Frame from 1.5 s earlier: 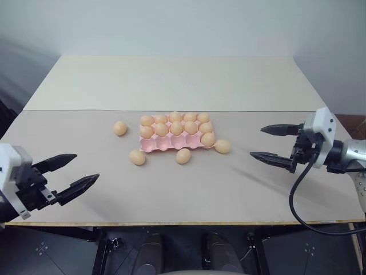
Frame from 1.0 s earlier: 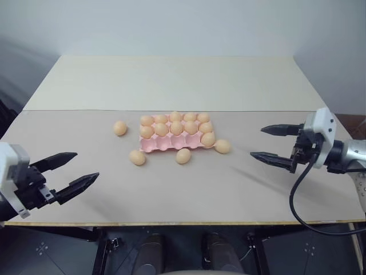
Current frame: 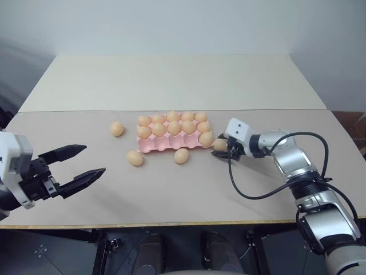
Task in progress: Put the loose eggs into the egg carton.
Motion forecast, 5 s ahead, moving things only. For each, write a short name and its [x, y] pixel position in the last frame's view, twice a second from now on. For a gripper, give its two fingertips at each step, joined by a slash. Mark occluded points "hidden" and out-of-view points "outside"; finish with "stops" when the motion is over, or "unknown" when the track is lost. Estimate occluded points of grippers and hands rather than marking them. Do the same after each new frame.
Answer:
light brown egg: [220, 146] [206, 143] [192, 140] [185, 139] [184, 140] [185, 139] [185, 139] [185, 139] hidden hidden [186, 139]
light brown egg: [181, 156] [179, 156] [177, 155] [175, 155] [174, 155] [176, 155] [176, 155] [175, 158] [157, 136] [168, 140] [170, 140]
light brown egg: [135, 158] [133, 159] [130, 159] [129, 159] [128, 160] [129, 159] [129, 159] [129, 159] [127, 160] [129, 159] [130, 159]
light brown egg: [117, 129] [114, 130] [112, 130] [110, 130] [109, 131] [110, 130] [110, 130] [110, 130] [108, 131] [109, 130] [111, 130]
left gripper: [87, 147]/[106, 168] [84, 147]/[104, 168] [82, 147]/[102, 168] [79, 145]/[100, 167] [71, 146]/[91, 166] [71, 147]/[90, 166] [77, 146]/[95, 166] [77, 147]/[96, 167] [77, 144]/[96, 164] [77, 146]/[97, 167] [76, 149]/[94, 168]
right gripper: [218, 137]/[211, 153] [204, 130]/[197, 148] [190, 123]/[182, 142] [191, 116]/[182, 138] [217, 129]/[211, 155] [203, 144]/[201, 174] [170, 147]/[172, 172] [170, 154]/[171, 164] [152, 131]/[152, 142] [160, 114]/[159, 144] [221, 119]/[216, 149]

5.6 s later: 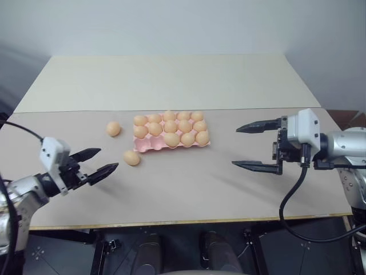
light brown egg: [132, 158] [132, 158] [127, 159] [129, 137] [151, 139] [156, 143] [156, 143] [159, 142] stops
left gripper: [101, 149]/[119, 163] [126, 148]/[140, 162] [125, 155]/[137, 163] [127, 133]/[142, 144] [144, 130]/[157, 142] [123, 121]/[139, 138] [69, 142]/[90, 161] [70, 150]/[92, 163] [78, 125]/[102, 127] [102, 117]/[122, 121] [112, 123]/[128, 126]
right gripper: [236, 131]/[232, 162] [232, 130]/[227, 163] [232, 128]/[226, 162] [232, 127]/[225, 161] [231, 126]/[223, 160] [232, 124]/[223, 158] [235, 125]/[227, 155] [234, 127]/[227, 156] [233, 128]/[225, 157] [230, 131]/[222, 161] [231, 129]/[222, 159]

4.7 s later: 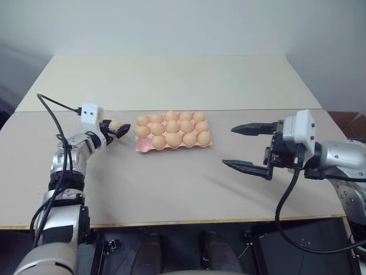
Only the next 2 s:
light brown egg: [116, 127] [116, 128] [125, 134] [135, 141] [140, 144]
left gripper: [112, 121]/[130, 124] [113, 124]/[127, 127] [109, 120]/[125, 128] [106, 115]/[123, 130] [93, 123]/[110, 140]

